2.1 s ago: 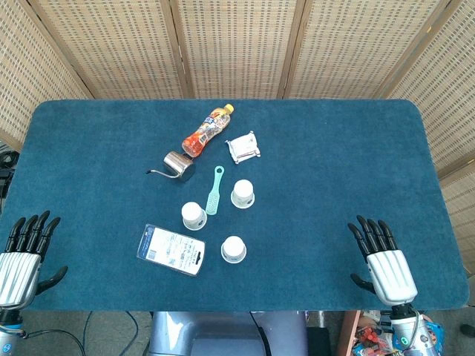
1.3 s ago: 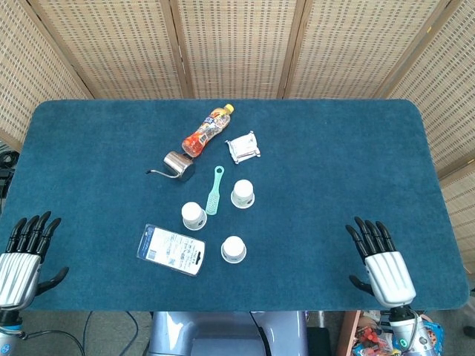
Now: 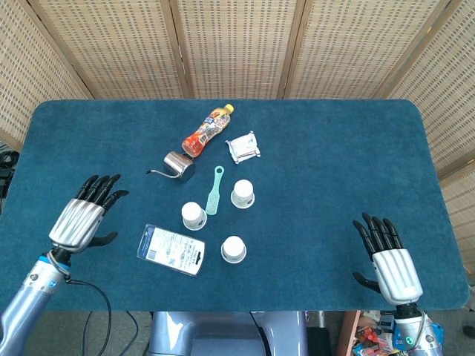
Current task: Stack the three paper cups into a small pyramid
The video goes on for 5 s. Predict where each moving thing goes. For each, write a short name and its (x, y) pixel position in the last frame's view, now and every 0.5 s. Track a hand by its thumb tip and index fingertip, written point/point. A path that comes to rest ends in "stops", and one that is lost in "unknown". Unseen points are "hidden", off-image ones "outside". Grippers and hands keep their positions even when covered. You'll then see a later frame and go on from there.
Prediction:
white paper cup: (194, 216) (194, 216) (194, 216) (194, 216) (194, 216) (197, 215) (213, 212) (243, 220) (262, 238) (262, 249) (261, 250)
left robot hand: (117, 234)/(127, 193) (148, 225)/(164, 189) (169, 223)/(186, 190) (179, 225)/(194, 194) (183, 225)/(197, 197) (185, 224)/(200, 196) (194, 222)/(213, 196) (224, 229)/(245, 202) (244, 245)/(268, 220) (248, 255)/(273, 230) (248, 256)/(273, 232)
right robot hand: (354, 274)/(354, 222) (359, 271)/(362, 218) (364, 268)/(369, 215) (366, 266)/(375, 212) (366, 267)/(374, 213) (365, 267)/(373, 213) (365, 268)/(373, 214) (372, 265)/(383, 211) (378, 263)/(393, 208) (380, 261)/(396, 207) (383, 260)/(400, 205)

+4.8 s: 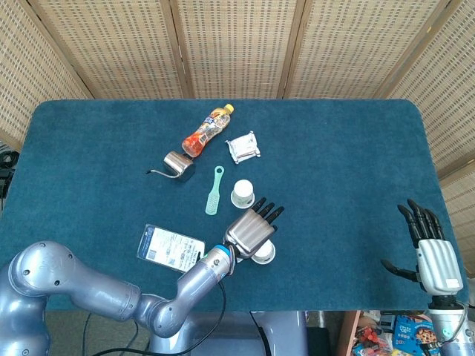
left robot hand: (249, 256)/(274, 231) (247, 257)/(272, 233) (244, 254)/(272, 221) (243, 245)/(275, 207) (192, 220)/(206, 180) (108, 253)/(111, 213) (96, 263)/(97, 225) (94, 260)/(96, 222) stops
right robot hand: (382, 260)/(399, 205) (384, 260)/(403, 205) (385, 260)/(404, 205) (385, 260)/(404, 205) (379, 262)/(393, 207) (364, 265)/(371, 211) (312, 234)/(305, 185) (260, 208)/(246, 170) (254, 204)/(241, 168) (251, 202)/(238, 167) (252, 205)/(239, 173)

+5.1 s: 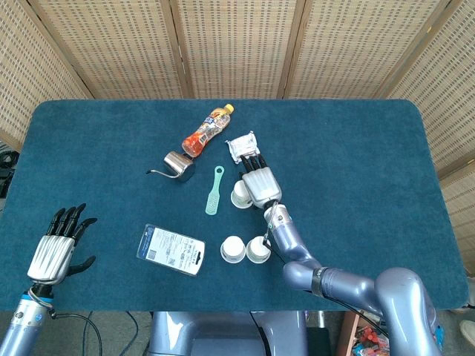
white paper cup: (243, 194) (242, 199) (241, 194) (243, 202) (260, 228) (252, 242) (249, 245) stops
left robot hand: (95, 257)/(96, 220) (95, 257)/(96, 220) (95, 258)/(96, 220) (98, 260)/(101, 223) (101, 263)/(105, 226) (101, 263)/(105, 226) (101, 263)/(105, 226) (101, 263)/(105, 226) (99, 263)/(102, 225) (98, 263)/(100, 222) (96, 264)/(96, 220)
right robot hand: (252, 205)/(240, 174) (249, 210)/(235, 178) (248, 206)/(233, 174) (252, 215)/(237, 180) (269, 240)/(256, 205) (263, 255)/(248, 218) (259, 258)/(244, 222) (256, 260)/(240, 223) (267, 252)/(246, 203) (309, 246)/(293, 194) (344, 253)/(341, 201)

